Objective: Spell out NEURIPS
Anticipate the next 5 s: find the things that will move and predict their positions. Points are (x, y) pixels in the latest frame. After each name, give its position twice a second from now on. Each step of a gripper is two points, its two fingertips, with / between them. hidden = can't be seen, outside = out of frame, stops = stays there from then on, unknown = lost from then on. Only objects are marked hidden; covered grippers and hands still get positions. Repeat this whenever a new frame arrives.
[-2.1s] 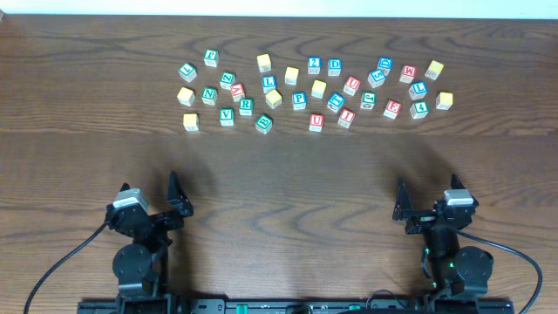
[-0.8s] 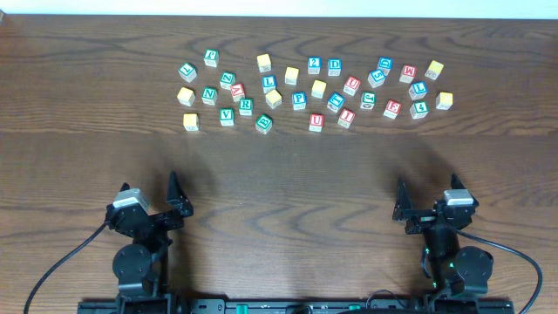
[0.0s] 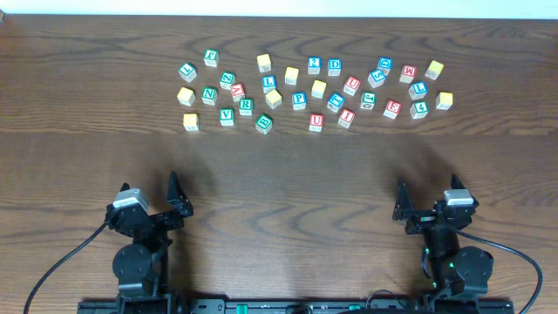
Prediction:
robot's left gripper: (128, 184)/(172, 175) (128, 184)/(172, 175) (128, 184)/(172, 175) (128, 184)/(172, 175) (128, 184)/(172, 175) (127, 184)/(172, 175) (124, 182)/(170, 173) (119, 169)/(167, 161) (116, 155)/(166, 149) (122, 125)/(172, 121) (135, 67)/(183, 64)
robot's right gripper: (401, 179)/(449, 175) (401, 179)/(449, 175) (401, 179)/(449, 175) (401, 179)/(449, 175) (405, 178)/(453, 176) (408, 174)/(457, 172) (404, 174)/(454, 170) (398, 176)/(447, 168) (395, 164)/(444, 151) (392, 122)/(436, 112) (387, 89)/(428, 85)

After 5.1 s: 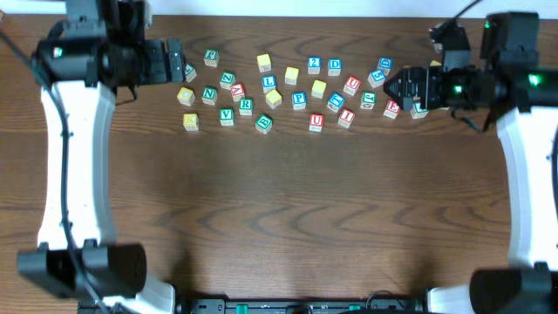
robot's left gripper: (139, 62)/(186, 60) (144, 62)/(189, 60) (144, 64)/(189, 59) (144, 65)/(189, 57) (140, 61)/(184, 49) (154, 60)/(198, 50) (176, 59)/(219, 49) (205, 72)/(245, 66) (193, 62)/(225, 60) (198, 75)/(220, 75) (207, 88)/(225, 89)
robot's right gripper: (384, 85)/(423, 82) (374, 84)/(411, 82) (374, 79)/(412, 76) (393, 67)/(435, 66) (397, 61)/(440, 60) (397, 64)/(440, 64) (393, 61)/(436, 63) (382, 63)/(424, 64) stops

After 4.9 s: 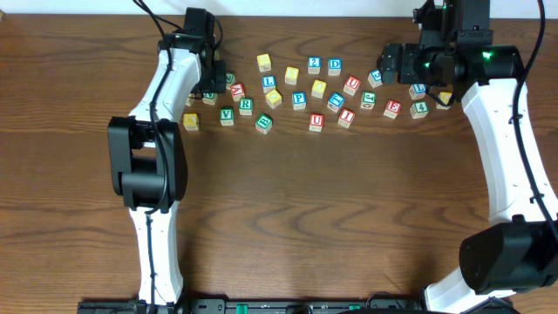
green N block: (209, 96) (211, 96) (212, 96) (214, 95) (209, 88) (238, 119) (253, 135) (266, 149) (278, 162) stops
robot's left gripper: (204, 86)/(223, 87) (207, 89)/(226, 90) (208, 95)/(224, 94) (211, 92)/(221, 91) (204, 80)/(215, 79) (230, 108)/(242, 108) (264, 154)/(274, 155) (277, 166)/(287, 167) (280, 164)/(290, 165) stops

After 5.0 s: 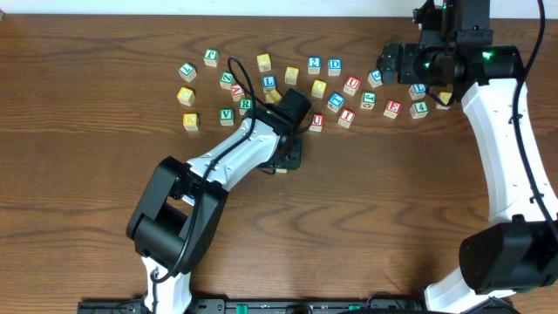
robot's left gripper: (277, 164)/(293, 166) (281, 129)/(300, 131) (234, 104)/(254, 103) (223, 100)/(245, 99) (215, 98)/(254, 96) (217, 85)/(258, 83) (215, 59)/(255, 60) (237, 67)/(273, 71) (206, 68)/(242, 65) (198, 68)/(234, 65) (198, 69)/(234, 66)
robot's right gripper: (378, 63)/(422, 64) (378, 63)/(422, 64) (378, 63)/(422, 64) (378, 60)/(422, 61) (378, 58)/(422, 59) (378, 58)/(422, 59) (375, 58)/(419, 59) (364, 67)/(404, 71) (320, 76)/(353, 76) (307, 90)/(335, 92) (314, 89)/(340, 93)

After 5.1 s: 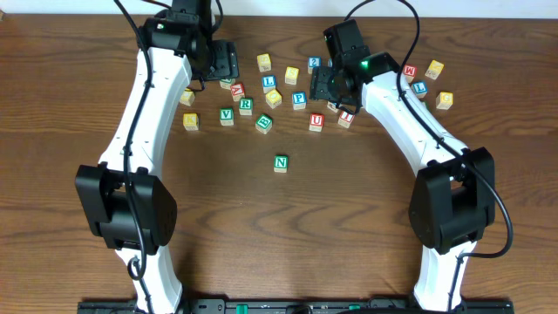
red E block: hidden hidden (392, 109) (392, 109) (392, 109) (393, 110) (381, 111) (348, 110) (328, 130) (309, 150) (302, 158)
robot's left gripper: (199, 71)/(234, 67) (206, 76)/(240, 73) (206, 78)/(241, 75) (202, 77)/(237, 75) (200, 77)/(235, 75) (200, 77)/(235, 75) (201, 76)/(235, 73) (192, 73)/(226, 70) (181, 76)/(215, 70) stops
robot's right gripper: (314, 88)/(341, 93) (319, 86)/(345, 92) (349, 92)/(375, 101) (393, 96)/(416, 107) (388, 102)/(404, 108) (388, 107)/(400, 110) (391, 106)/(400, 108) (341, 109)/(350, 109) (305, 140)/(313, 140) (297, 155)/(305, 155) (294, 160)/(302, 159)

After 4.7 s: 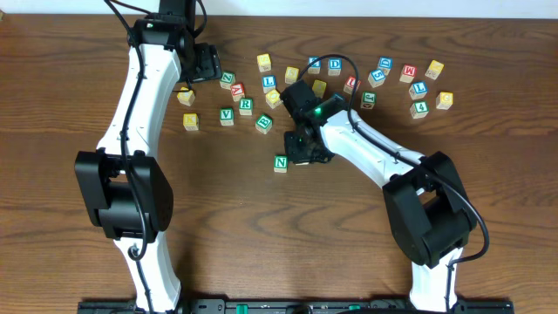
robot's right gripper: (296, 156)/(305, 156) (294, 160)/(303, 159) (295, 161)/(304, 160) (295, 163)/(305, 162) (295, 164)/(307, 163) (295, 164)/(307, 163) (294, 164)/(306, 163) (295, 165)/(307, 164) (297, 169)/(306, 169) (294, 171)/(306, 170) (291, 165)/(301, 164)

